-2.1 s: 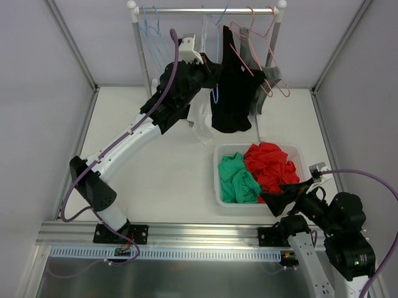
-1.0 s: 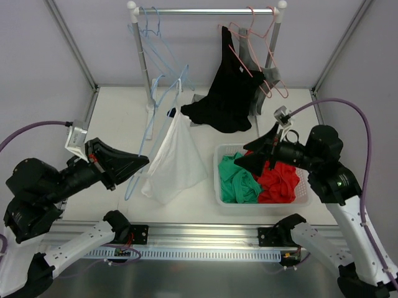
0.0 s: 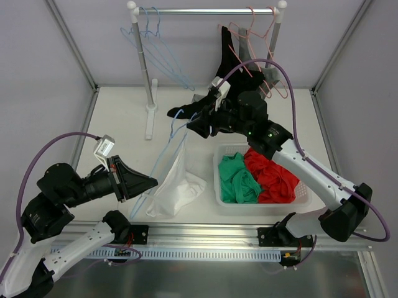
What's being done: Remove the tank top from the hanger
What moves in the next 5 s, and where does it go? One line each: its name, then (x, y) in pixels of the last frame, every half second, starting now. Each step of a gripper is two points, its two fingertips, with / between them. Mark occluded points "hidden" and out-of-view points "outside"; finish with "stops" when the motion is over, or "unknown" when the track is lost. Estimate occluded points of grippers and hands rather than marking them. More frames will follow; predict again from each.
white tank top: (176, 186) (176, 185) (178, 180) (185, 173) (179, 187) (180, 185) stops
blue hanger: (165, 158) (165, 156) (167, 155) (169, 155) (180, 93) (181, 50) (182, 60) (192, 72) (186, 56) (175, 47) (176, 52)
robot's left gripper: (158, 181)/(158, 181) (157, 180)/(157, 180) (158, 179)/(159, 180) (160, 181)/(160, 181) (173, 137)/(173, 137) (180, 95)/(181, 95) (179, 99)/(179, 100) (201, 96)/(201, 96) (193, 66)/(194, 66) (188, 58)/(189, 57) (181, 64)/(195, 54)
robot's right gripper: (187, 125)/(193, 118) (188, 125)/(191, 121) (196, 117)/(196, 117) (214, 110)/(214, 110) (198, 151)/(198, 151) (207, 189)/(207, 189) (198, 193)/(209, 182) (229, 185)/(238, 168) (231, 188)/(242, 172) (230, 188)/(241, 173) (226, 187)/(238, 172)

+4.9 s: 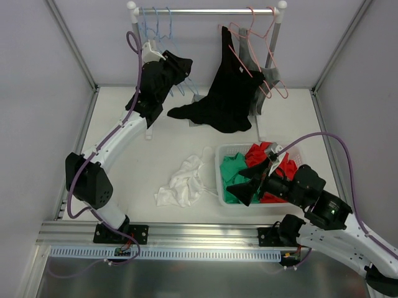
white tank top: (183, 184) (183, 184) (183, 184) (184, 187) (210, 153) (243, 151) (241, 172) stops
robot's left gripper: (186, 63)/(191, 60) (174, 52)/(190, 43) (119, 109)/(141, 110) (113, 156)/(136, 160) (106, 166)/(130, 167) (106, 166)/(130, 167) (106, 166)/(130, 167) (106, 166)/(130, 166) (111, 161)/(134, 161) (176, 117)/(198, 121) (231, 76)/(254, 78)
robot's right gripper: (227, 187)/(239, 172) (211, 181)/(226, 168) (180, 182)/(194, 167) (185, 187)/(185, 187) (200, 151)/(201, 150) (247, 145)/(248, 145) (240, 169)/(241, 168) (236, 176)/(239, 176) (245, 163)/(260, 160) (259, 167)/(280, 164) (264, 176)/(284, 172)

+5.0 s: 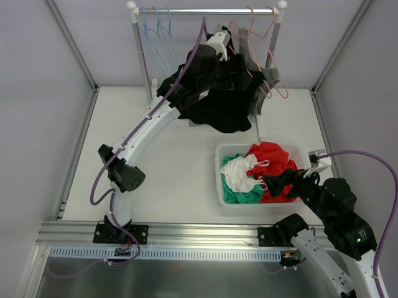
black tank top: (225, 96) (225, 96) (225, 95) (222, 93) (218, 90) (214, 95) (212, 101) (182, 132) (178, 167) (181, 184) (180, 184)
pink hanger: (248, 52) (248, 52) (244, 51) (240, 48) (233, 45) (227, 63) (224, 76) (168, 105) (162, 146) (169, 169) (168, 169)
robot's left gripper: (229, 77)/(252, 79) (250, 63)/(270, 66) (252, 59)/(258, 59) (252, 58)/(252, 58) (242, 50)/(242, 50) (231, 65)/(232, 64) (230, 81)/(231, 81) (165, 131)/(165, 132) (176, 175)/(176, 175) (171, 179)/(171, 179) (171, 178)/(171, 178)
robot's right gripper: (265, 175)/(285, 172) (260, 186)/(278, 182) (257, 191)/(273, 186) (256, 193)/(272, 187) (256, 193)/(271, 186) (256, 191)/(271, 185) (257, 185)/(274, 179) (257, 173)/(275, 163) (212, 162)/(223, 149) (192, 142)/(201, 135) (183, 137)/(187, 133)

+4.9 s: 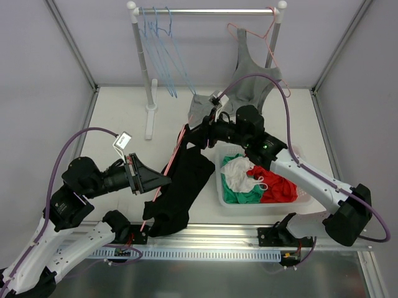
black tank top: (180, 184) (181, 183) (183, 174) (180, 184) (181, 192) stops
pink hanger: (168, 169) (168, 169) (167, 162) (161, 92) (181, 58) (192, 69) (202, 77) (215, 64) (204, 52) (199, 52) (197, 50)
robot's left gripper: (171, 178)/(171, 178) (170, 178)/(170, 179) (167, 176)/(167, 177) (168, 127)/(169, 128) (189, 81)/(190, 82) (195, 84)/(195, 84) (212, 86)/(213, 86) (224, 67)/(224, 67) (209, 44)/(209, 44) (209, 52)/(209, 51) (204, 54)/(210, 41)
robot's right gripper: (184, 137)/(188, 132) (190, 129)/(190, 129) (199, 108)/(199, 108) (192, 148)/(192, 148) (197, 187)/(205, 179) (204, 182)/(217, 169) (228, 183)/(240, 169) (236, 185)/(249, 172) stops

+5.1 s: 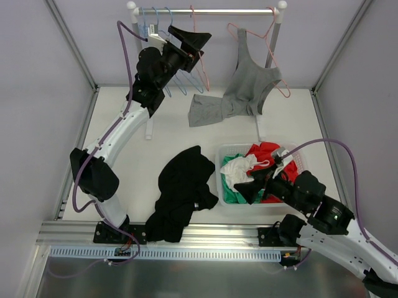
black tank top: (181, 194) (181, 194) (181, 194) (181, 194) (181, 194) (181, 194) (178, 195) (201, 173) (224, 149) (244, 159) (253, 171)
pink hanger: (197, 48) (186, 45) (186, 52) (181, 51) (181, 53) (179, 50) (181, 53) stops
robot's left gripper: (203, 51)/(209, 34) (192, 46)/(199, 30) (199, 64)/(212, 51) (188, 60)/(204, 48) (139, 72)/(161, 69) (103, 142)/(129, 137) (108, 169)/(133, 166) stops
robot's right gripper: (235, 184)/(250, 173) (220, 179)/(236, 167) (222, 178)/(238, 165) (220, 178)/(236, 166) (206, 180)/(221, 167) (175, 200)/(185, 181) (176, 194)/(176, 194) (183, 166)/(184, 165) (229, 142)/(230, 141) (254, 151)/(255, 150) (263, 162)/(263, 162)

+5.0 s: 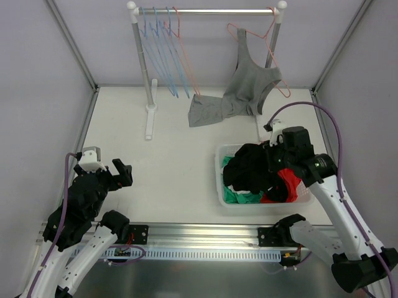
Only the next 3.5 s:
robot's left gripper: (105, 168)/(130, 165) (105, 168)/(129, 165) (103, 169)/(127, 165) (103, 167)/(128, 163) (97, 168)/(122, 160) (93, 169)/(118, 161) (98, 169)/(122, 162) (101, 167)/(125, 161)
robot's right gripper: (263, 162)/(264, 162) (257, 172)/(258, 172) (253, 172)/(261, 171) (256, 162)/(275, 161) (294, 160)/(323, 162) (304, 172)/(335, 175) (302, 174)/(332, 177) (298, 175)/(327, 177)

